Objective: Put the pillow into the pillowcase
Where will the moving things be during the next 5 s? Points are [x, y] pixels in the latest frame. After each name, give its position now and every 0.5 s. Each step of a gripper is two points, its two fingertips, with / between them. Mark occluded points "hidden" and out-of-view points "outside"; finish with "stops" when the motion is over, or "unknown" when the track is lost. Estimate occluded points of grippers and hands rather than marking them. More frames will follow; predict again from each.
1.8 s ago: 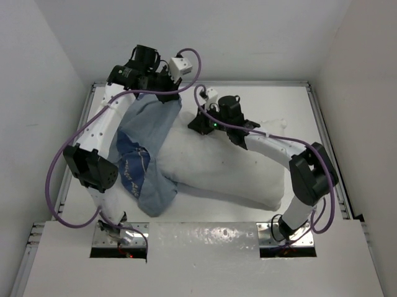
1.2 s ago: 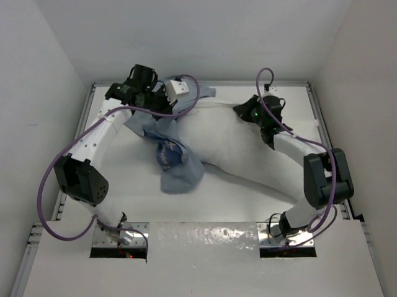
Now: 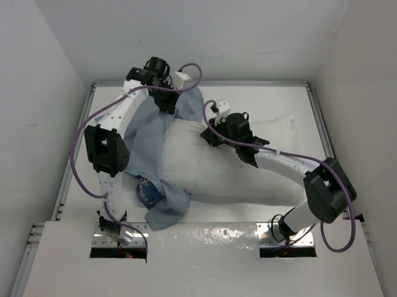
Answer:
white pillow: [231, 159] [223, 162] [232, 154] [235, 153] [237, 154] [235, 150] [234, 135] [231, 120] [231, 116] [232, 120] [230, 121]
blue pillowcase: [153, 152] [155, 140] [167, 126] [172, 122] [177, 119] [174, 116] [166, 111] [156, 115] [151, 128] [151, 140] [150, 140]
robot's left gripper: [173, 112]/[174, 112] [189, 107]/[189, 107] [186, 114]/[186, 115] [167, 102]/[170, 106] [154, 140]/[166, 146] [162, 141]/[163, 141] [166, 116]/[166, 117] [199, 119]/[199, 120] [191, 116]/[195, 137] [180, 86]/[187, 92] [170, 92]/[177, 95]
robot's right gripper: [201, 135]/[201, 134] [187, 131]/[187, 130] [219, 113]/[219, 113] [221, 106]/[221, 106] [179, 162]/[189, 143] [184, 140]/[184, 139] [189, 94]/[190, 94] [189, 86]/[189, 86] [186, 125]/[193, 122] [194, 104]/[202, 97] [213, 105]/[223, 100]

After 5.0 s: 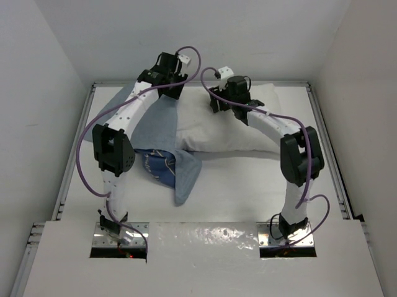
white pillow: [231, 120] [221, 146] [217, 156] [216, 156] [216, 156] [218, 158] [219, 160] [218, 161] [215, 163] [220, 158] [225, 157]
blue pillowcase: [150, 140] [140, 142] [135, 144] [135, 144] [135, 144] [137, 146] [138, 147] [138, 148] [137, 147] [157, 127] [169, 115]
robot's left gripper: [169, 91]/[177, 94] [176, 104]/[186, 110] [172, 114]/[173, 115] [167, 107]/[168, 108] [164, 108]/[171, 113] [172, 106]/[182, 112] [176, 115]/[178, 117] [174, 107]/[175, 107] [189, 110]/[190, 111] [196, 115]/[197, 116] [173, 80]/[183, 89]
robot's right gripper: [212, 103]/[225, 98] [206, 128]/[208, 126] [201, 135]/[203, 134] [193, 101]/[211, 92] [180, 115]/[194, 107] [185, 126]/[199, 120] [188, 120]/[204, 113] [189, 123]/[190, 123] [180, 118]/[180, 118] [216, 104]/[216, 104] [218, 98]/[232, 97]

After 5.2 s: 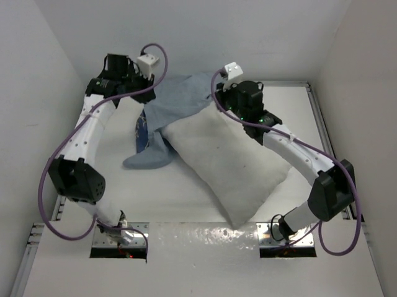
white pillow: [226, 157] [226, 157] [225, 157] [212, 150] [207, 141] [207, 152] [206, 160] [205, 160] [205, 160] [197, 176] [200, 160]
blue pillowcase: [170, 114] [174, 113] [173, 113] [154, 109] [145, 122] [139, 129] [135, 135] [132, 142] [131, 142] [135, 140] [147, 119]
robot's left gripper: [155, 95]/[157, 96] [144, 134]/[158, 138] [157, 148]/[159, 148] [162, 120]/[162, 121] [177, 118]/[177, 119] [165, 116]/[169, 135] [148, 104]/[161, 114] [165, 108]/[172, 113] [170, 108]/[170, 109] [176, 97]/[177, 97] [185, 104]/[185, 104]
robot's right gripper: [211, 96]/[215, 93] [182, 144]/[198, 128] [185, 138]/[185, 138] [179, 107]/[179, 107] [174, 101]/[174, 101] [171, 122]/[172, 122] [161, 155]/[173, 144] [188, 122]/[203, 111] [184, 111]/[198, 108] [173, 136]/[173, 136] [182, 101]/[182, 101]

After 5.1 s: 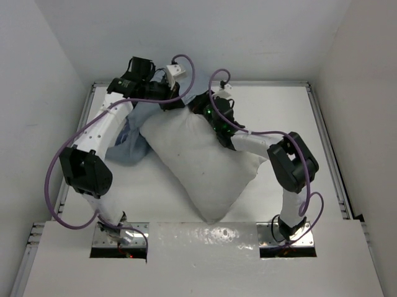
white pillow: [201, 157] [207, 158] [211, 158] [206, 151] [195, 133] [195, 119] [198, 117] [177, 128] [189, 157] [198, 153] [202, 151]
blue pillowcase: [149, 115] [166, 108] [180, 104] [178, 101] [173, 93] [152, 98] [135, 113] [106, 116] [113, 135] [128, 123] [135, 118]
robot's left gripper: [185, 106]/[186, 107] [185, 99]/[195, 113] [140, 110]/[149, 114] [140, 132]/[154, 136] [155, 131]/[156, 131] [160, 105]/[161, 106] [163, 116]/[164, 117] [156, 87]/[156, 89] [177, 99]/[180, 103] [182, 88]/[193, 100] [172, 86]/[183, 97]
robot's right gripper: [189, 96]/[189, 97] [215, 96]/[229, 107] [201, 98]/[218, 94] [169, 144]/[183, 128] [164, 103]/[165, 103] [165, 79]/[166, 79] [158, 94]/[159, 94] [142, 88]/[143, 88] [163, 117]/[164, 118] [211, 98]/[219, 108] [222, 105]/[227, 105]

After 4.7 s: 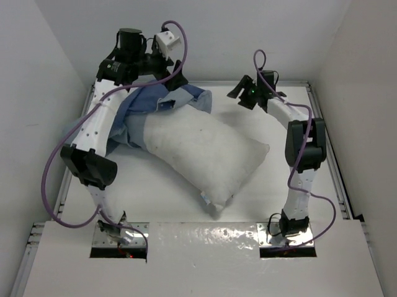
white pillow: [202, 150] [201, 152] [193, 147] [205, 137] [216, 144] [205, 164] [200, 173] [200, 172] [186, 168] [200, 150] [215, 142]
blue pillowcase: [135, 118] [134, 119] [127, 118] [132, 113] [137, 115] [136, 123] [136, 128] [135, 129] [130, 125] [152, 107] [171, 98]
robot's left gripper: [174, 64]/[188, 82] [169, 106]/[181, 115] [168, 104]/[169, 104] [169, 106]/[170, 107] [175, 146]/[176, 158] [165, 92]/[174, 109] [191, 118]/[200, 127] [191, 120]/[192, 120] [185, 94]/[186, 95] [190, 115]/[190, 116] [209, 114]/[209, 115]
robot's right gripper: [228, 96]/[237, 102] [182, 136]/[198, 125] [173, 131]/[174, 131] [195, 104]/[195, 104] [188, 120]/[189, 120] [176, 148]/[182, 147] [203, 133]/[219, 126] [202, 133]/[216, 131] [174, 137]/[174, 137] [202, 91]/[202, 91] [206, 93]/[206, 93]

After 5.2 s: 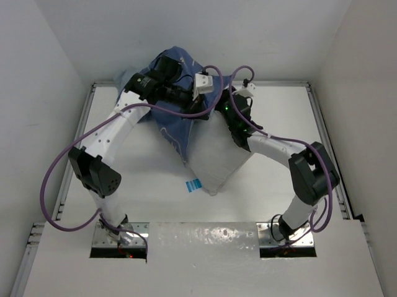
white pillow: [217, 142] [212, 129] [182, 142] [174, 157] [175, 158] [172, 158] [188, 154] [221, 151] [220, 152] stops
blue pillowcase: [174, 97] [165, 97] [141, 115] [129, 129] [129, 132] [130, 133] [144, 131] [170, 121] stops
robot's left gripper: [209, 118]/[209, 119] [196, 96]/[197, 117] [124, 86]/[138, 101] [108, 118]/[123, 123] [127, 101]/[142, 110] [131, 104]/[132, 105] [165, 105]/[166, 106] [174, 109]/[183, 120] [143, 89]/[153, 92] [146, 102]/[157, 103] [157, 101]/[157, 101]
robot's right gripper: [211, 91]/[211, 91] [210, 80]/[210, 80] [136, 164]/[143, 149] [142, 143]/[143, 140] [155, 116]/[170, 109] [155, 123]/[155, 123] [188, 101]/[188, 101] [192, 105]/[212, 107] [178, 103]/[194, 94] [194, 74]/[215, 76] [198, 100]/[199, 100]

